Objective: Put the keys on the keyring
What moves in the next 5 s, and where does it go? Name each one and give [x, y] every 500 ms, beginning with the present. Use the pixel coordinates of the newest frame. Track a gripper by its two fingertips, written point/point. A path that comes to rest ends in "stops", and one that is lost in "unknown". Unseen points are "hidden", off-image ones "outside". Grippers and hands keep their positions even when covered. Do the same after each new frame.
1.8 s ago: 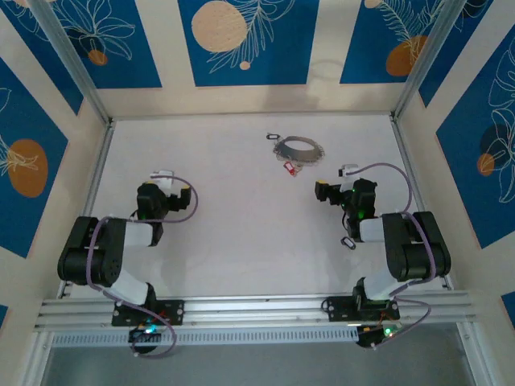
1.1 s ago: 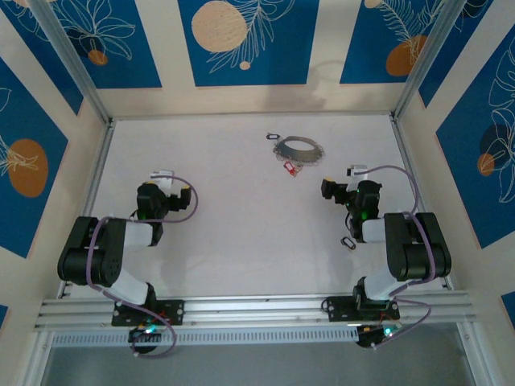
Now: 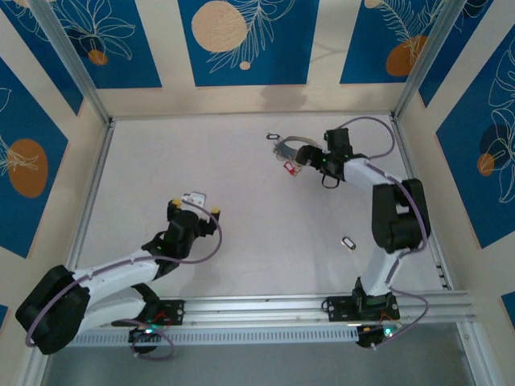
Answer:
metal keyring plate with tagged keys: [298, 152] [297, 156] [296, 159] [298, 167] [299, 175] [300, 180] [283, 191] [265, 201] [257, 203] stops
robot's right gripper: [302, 156]/[325, 165] [311, 141]/[333, 149] [304, 155]/[328, 158] [300, 182]/[326, 186] [267, 196]/[293, 196] [275, 175]/[299, 174] [263, 191]/[288, 189] [232, 210]/[257, 205] [284, 200]/[311, 203] [335, 213]/[351, 227] [327, 217]/[340, 227]

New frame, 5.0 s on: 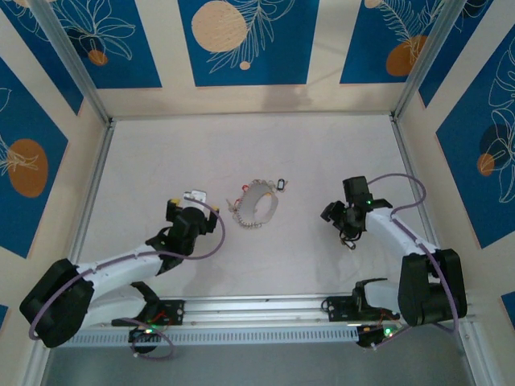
key with black tag: [348, 244] [348, 244] [348, 243] [344, 242] [337, 241] [331, 240] stops
robot's left gripper: [181, 201]/[210, 207] [181, 201]/[210, 208] [182, 200]/[211, 207] [182, 200]/[211, 207] [181, 200]/[211, 207] [179, 199]/[209, 205] [167, 203]/[197, 204] stops
robot's right gripper: [327, 217]/[341, 227] [337, 224]/[349, 237] [341, 228]/[351, 238] [340, 231]/[346, 235] [324, 230]/[332, 234] [290, 217]/[299, 217] [256, 230]/[265, 226] [254, 224]/[260, 220] [256, 223]/[262, 218] [263, 218]/[267, 215] [266, 215]/[271, 210]

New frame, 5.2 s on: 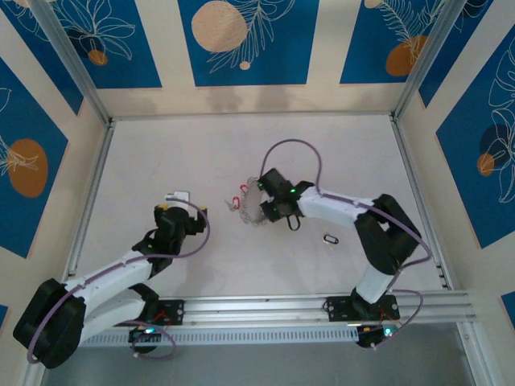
metal keyring plate with tagged keys: [259, 201] [259, 201] [259, 201] [267, 216] [271, 223] [271, 223] [271, 222] [271, 221] [270, 216] stops
robot's left gripper: [169, 206]/[199, 208] [169, 204]/[199, 206] [171, 206]/[200, 208] [173, 206]/[202, 209] [184, 206]/[212, 213] [194, 203]/[220, 213] [194, 201]/[220, 211] [193, 202]/[219, 212] [193, 202]/[219, 212] [195, 203]/[221, 213] [201, 198]/[225, 208]
robot's right gripper: [270, 211]/[276, 207] [266, 202]/[279, 200] [272, 203]/[287, 200] [277, 225]/[290, 222] [273, 241]/[284, 233] [284, 248]/[284, 235] [277, 250]/[275, 236] [275, 240]/[274, 234] [276, 228]/[277, 220] [285, 211]/[294, 209] [272, 237]/[280, 235]

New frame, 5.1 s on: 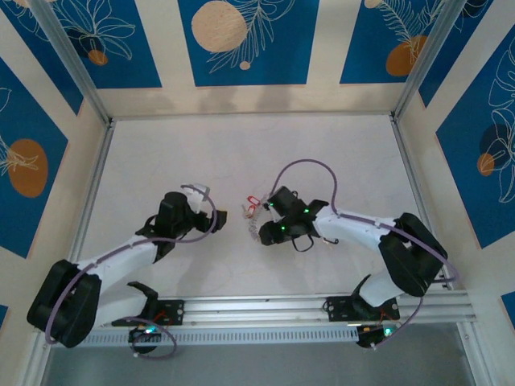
metal keyring plate with tagged keys: [270, 216] [270, 216] [276, 215] [278, 215] [278, 215] [278, 215] [278, 216] [281, 221] [284, 227] stops
robot's left gripper: [199, 201]/[223, 210] [192, 202]/[216, 208] stops
robot's right gripper: [265, 237]/[276, 233] [253, 232]/[271, 227] [286, 231]/[303, 228] [273, 228]/[285, 226] [274, 231]/[279, 230] [273, 233]/[277, 232] [269, 235]/[270, 234] [276, 243]/[276, 243] [278, 242]/[279, 242] [281, 247]/[282, 246] [280, 248]/[285, 246]

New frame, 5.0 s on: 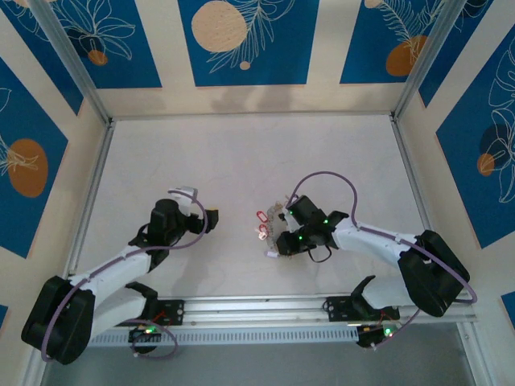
metal keyring plate with tagged keys: [285, 229] [285, 229] [285, 229] [285, 231] [293, 238] [298, 240] [282, 236] [267, 231] [251, 227] [252, 227] [256, 225]
robot's left gripper: [189, 203]/[214, 209] [189, 204]/[214, 210] [190, 204]/[215, 210] [190, 204]/[215, 210] [189, 204]/[214, 209] [189, 204]/[214, 210] [187, 203]/[213, 208] [167, 201]/[194, 201] [163, 207]/[189, 203] stops
robot's right gripper: [280, 248]/[285, 247] [275, 240]/[283, 238] [266, 232]/[278, 232] [254, 247]/[266, 244] [277, 259]/[290, 258] [292, 241]/[304, 244] [277, 221]/[292, 224] [232, 224]/[243, 223] [236, 240]/[247, 233] [251, 251]/[267, 239] [289, 245]/[306, 237]

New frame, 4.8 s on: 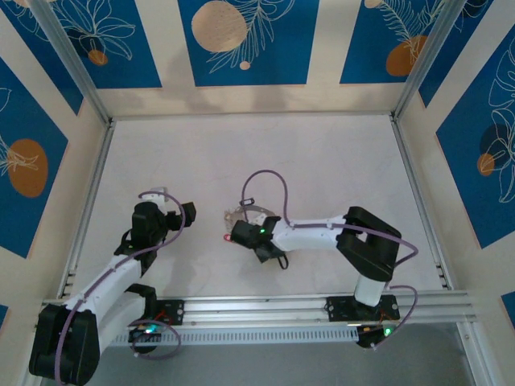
metal keyring plate with tagged keys: [252, 227] [262, 222] [262, 222] [262, 222] [255, 229] [249, 236] [249, 238] stops
robot's right gripper: [268, 248]/[284, 238] [284, 236]/[301, 231] [254, 230]/[263, 229] [242, 221]/[252, 220] [226, 222]/[240, 221] [221, 253]/[231, 246] [238, 260]/[249, 253] [243, 265]/[261, 257] [253, 256]/[265, 251] [260, 249]/[267, 246] [254, 247]/[263, 247]

